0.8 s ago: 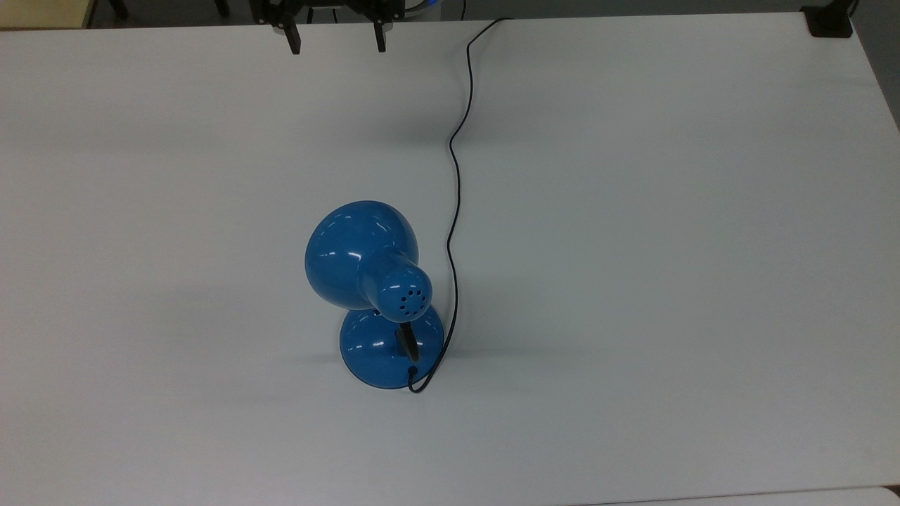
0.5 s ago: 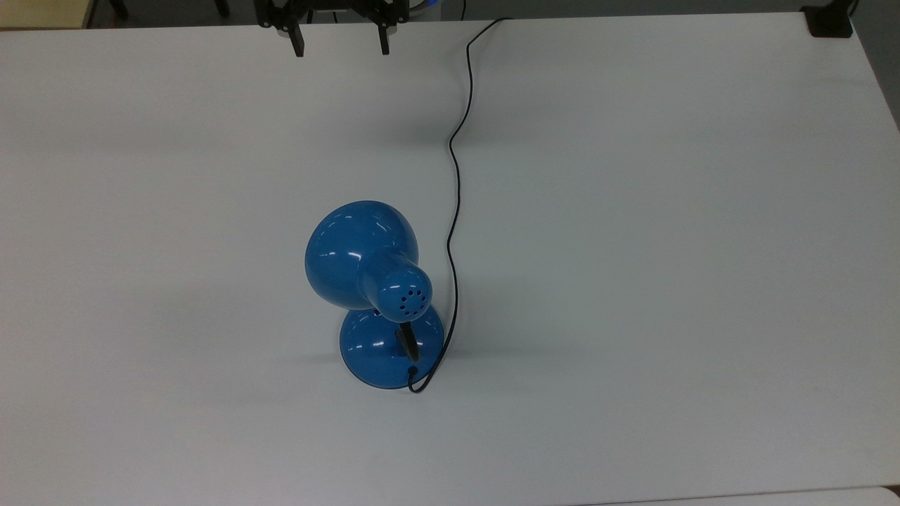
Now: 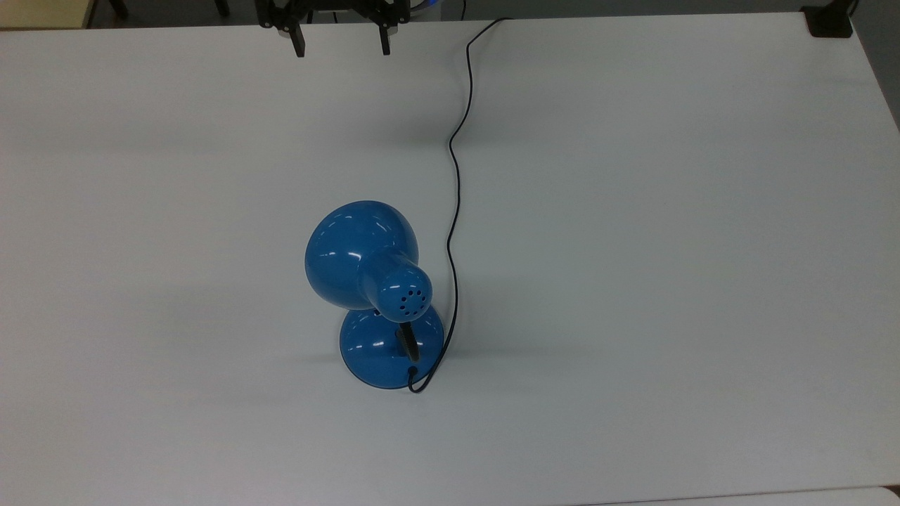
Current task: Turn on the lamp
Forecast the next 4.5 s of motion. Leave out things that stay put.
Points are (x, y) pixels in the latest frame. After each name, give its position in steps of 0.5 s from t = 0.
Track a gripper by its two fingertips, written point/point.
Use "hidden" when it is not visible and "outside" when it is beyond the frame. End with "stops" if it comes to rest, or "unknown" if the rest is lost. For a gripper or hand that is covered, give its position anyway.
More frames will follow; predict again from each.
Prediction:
gripper: (306, 52)/(381, 49) (302, 51)/(377, 49) (293, 60)/(367, 41) (286, 117)/(344, 96) (328, 214)/(333, 213) (373, 287)/(374, 287) (386, 306)/(386, 306) (390, 311)/(390, 310) (389, 315)/(389, 315) (368, 192)/(386, 186)

